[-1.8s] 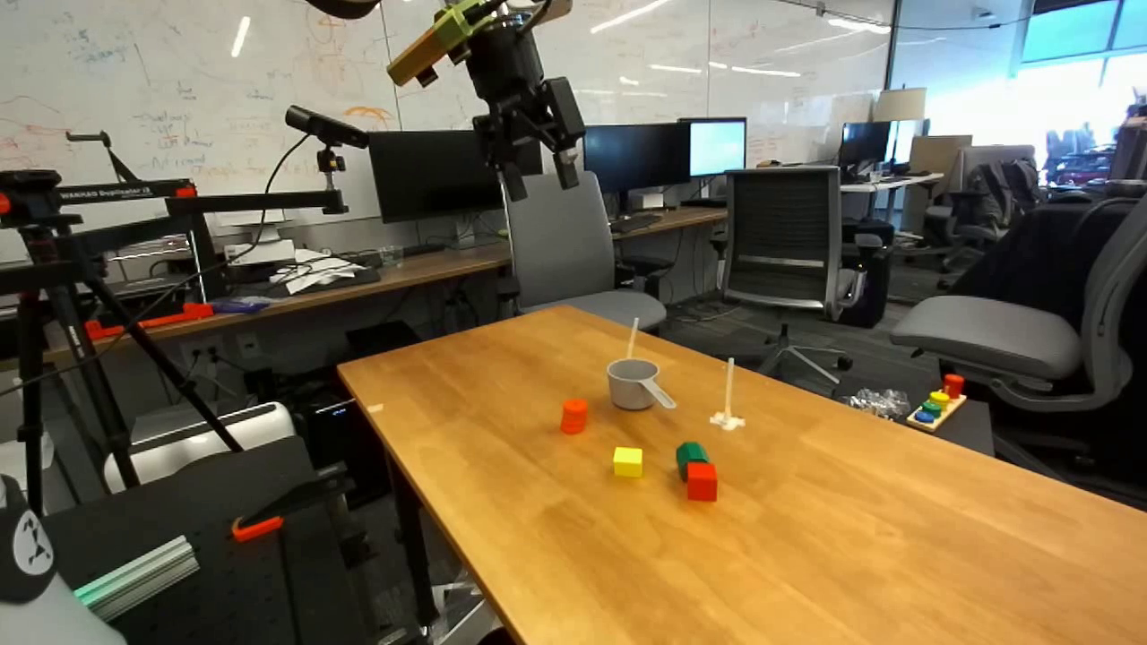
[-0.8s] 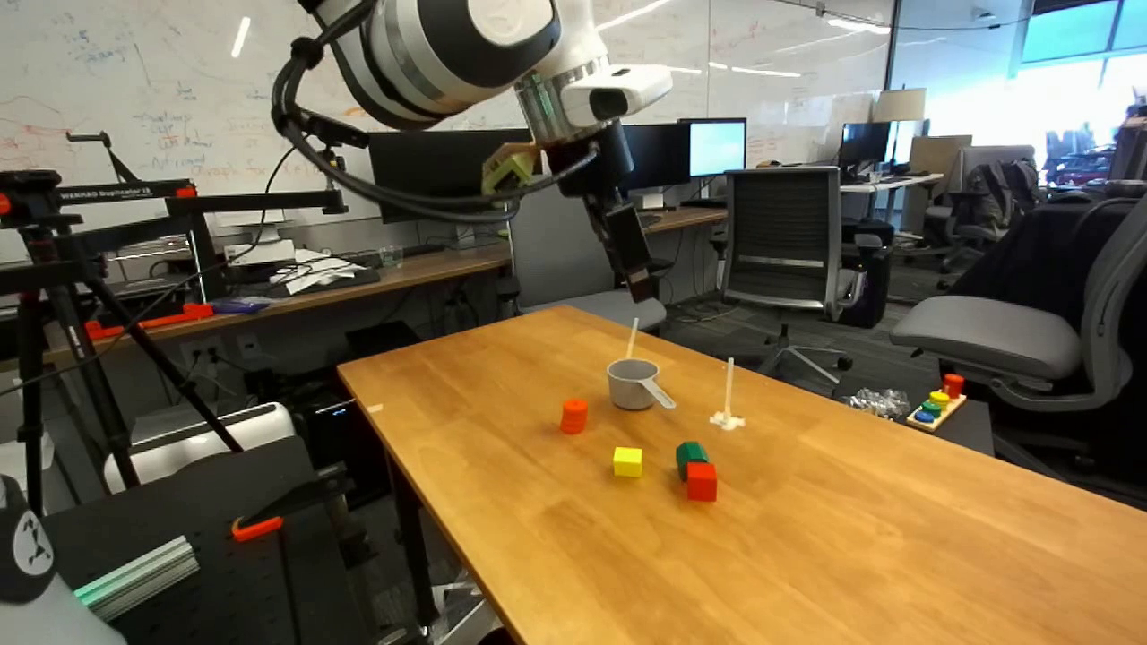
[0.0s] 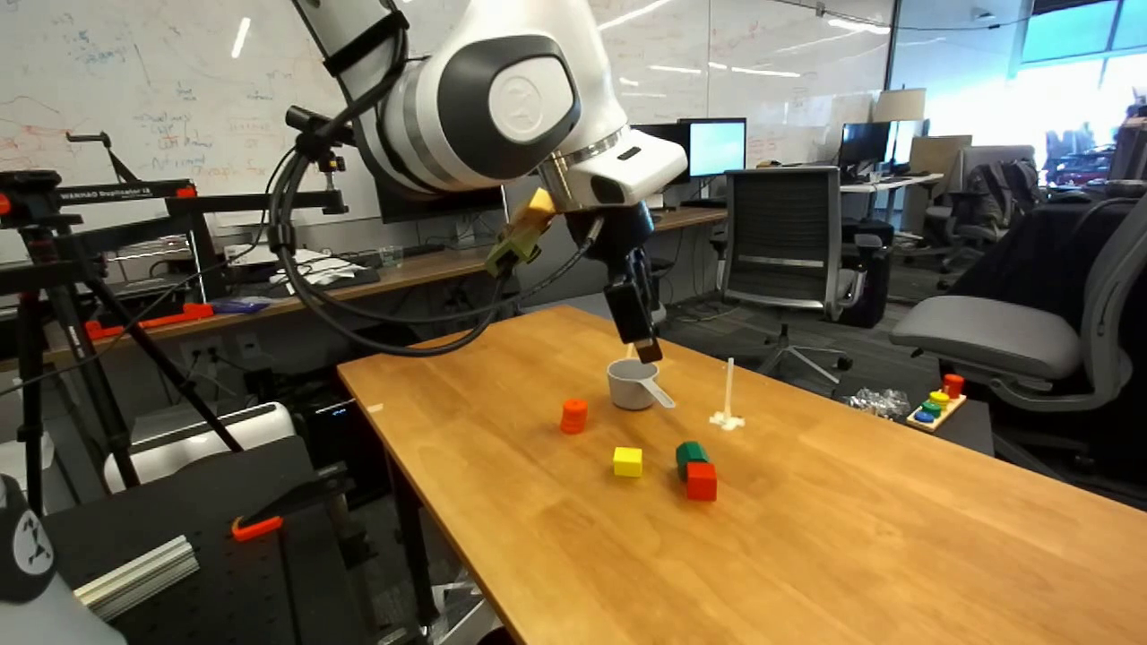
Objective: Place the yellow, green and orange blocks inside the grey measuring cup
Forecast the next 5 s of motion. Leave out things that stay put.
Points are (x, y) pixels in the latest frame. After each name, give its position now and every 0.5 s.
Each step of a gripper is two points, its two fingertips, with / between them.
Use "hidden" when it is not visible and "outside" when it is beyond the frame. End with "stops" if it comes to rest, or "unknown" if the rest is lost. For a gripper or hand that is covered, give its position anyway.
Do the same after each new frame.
gripper: (651, 358)/(649, 312) (630, 396)/(633, 349) (616, 447)/(628, 398) (620, 467)/(634, 420) (622, 483)/(631, 438) (634, 484)/(638, 461) (637, 481)/(640, 463) (638, 428)/(641, 410) (650, 340)/(652, 324) (650, 295)/(651, 280) (656, 292)/(656, 277)

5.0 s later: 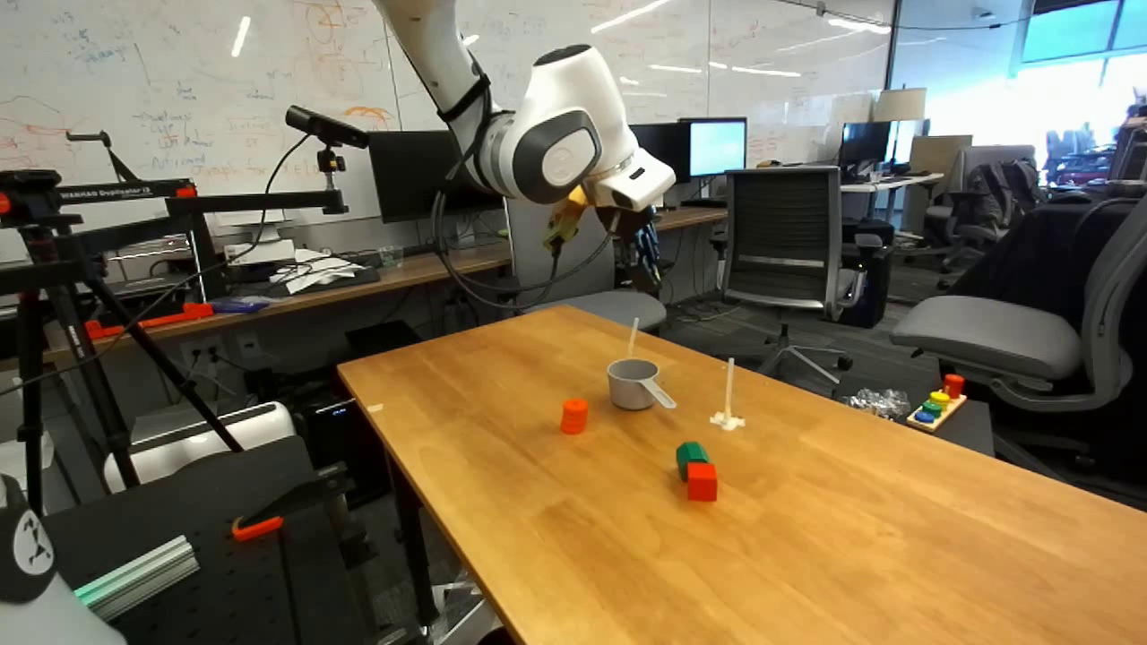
gripper: (656, 292)/(656, 277) (657, 309)/(657, 295) (646, 326)/(646, 311) (648, 333)/(650, 300) (682, 350)/(688, 312) (679, 432)/(701, 395) (658, 396)/(677, 370) (643, 388)/(649, 357) (672, 415)/(668, 383) (696, 448)/(688, 413) (702, 464)/(690, 429)

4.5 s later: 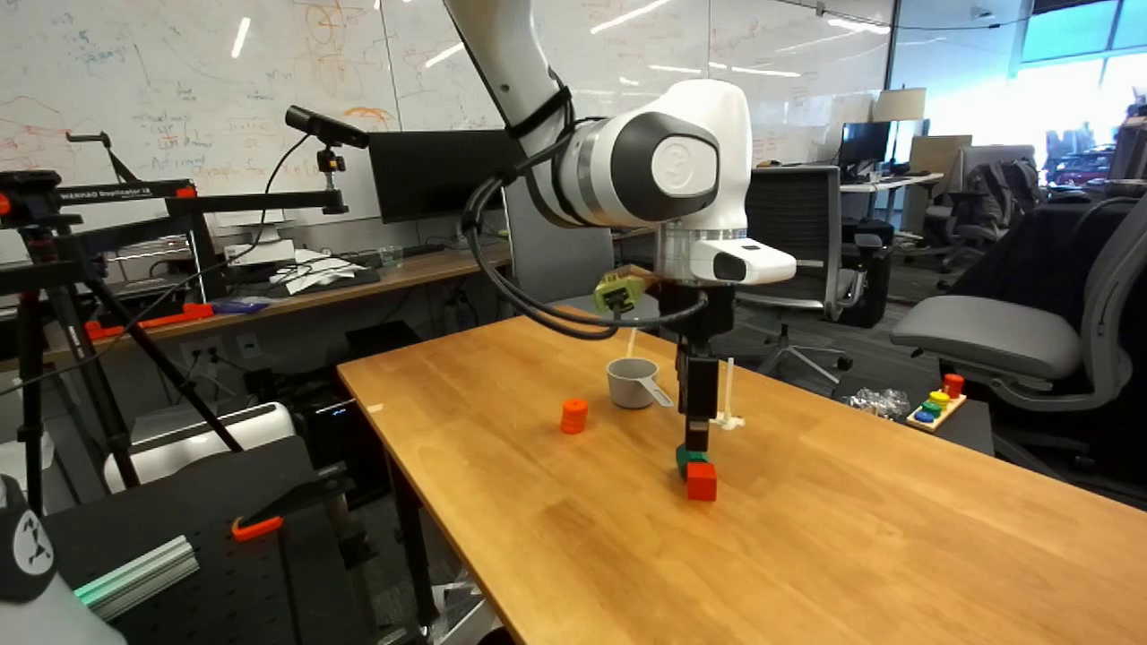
gripper: (697, 449)/(688, 415) (702, 464)/(690, 429) (688, 462)/(676, 428) (704, 459)/(691, 426) (708, 466)/(698, 430) (699, 470)/(691, 434) (700, 480)/(692, 443) (699, 481)/(692, 444) (698, 492)/(691, 454) (703, 495)/(697, 464) (706, 488)/(700, 457)

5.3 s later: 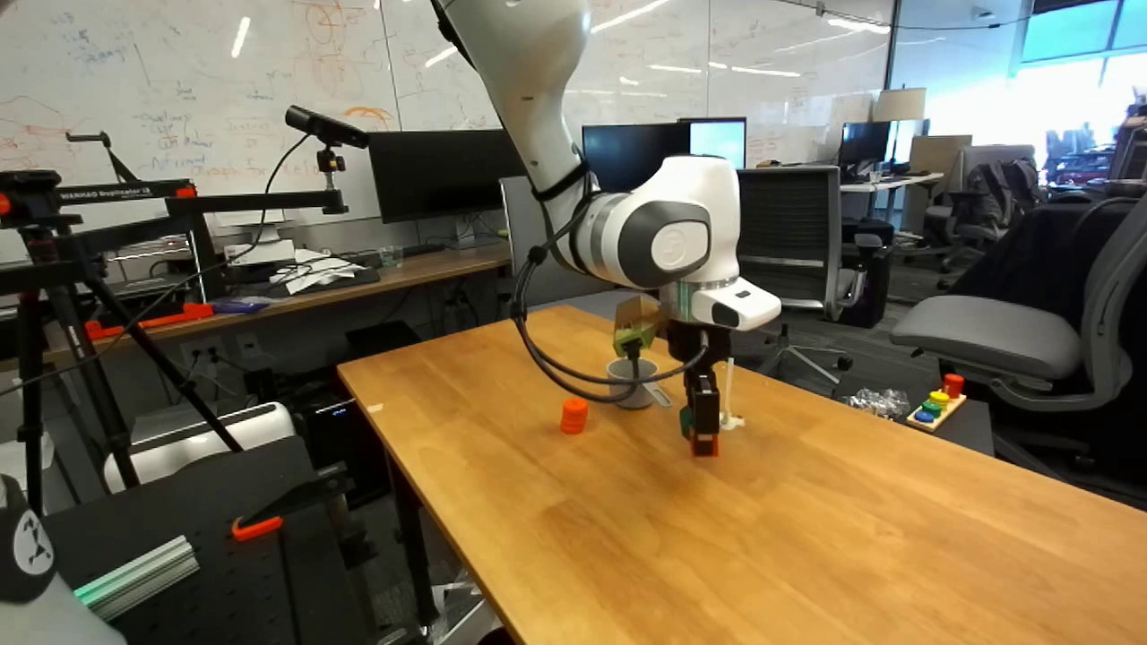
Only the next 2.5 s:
green cylinder block: (694, 421) (676, 349) (660, 319) hidden hidden hidden
red cube block: (704, 439) (685, 363) (668, 328) (650, 332) (643, 342) (643, 356)
gripper: (703, 454)/(696, 425) (684, 371)/(677, 347) (667, 334)/(661, 311) (647, 336)/(644, 312) (643, 359)/(639, 334) (643, 368)/(640, 344)

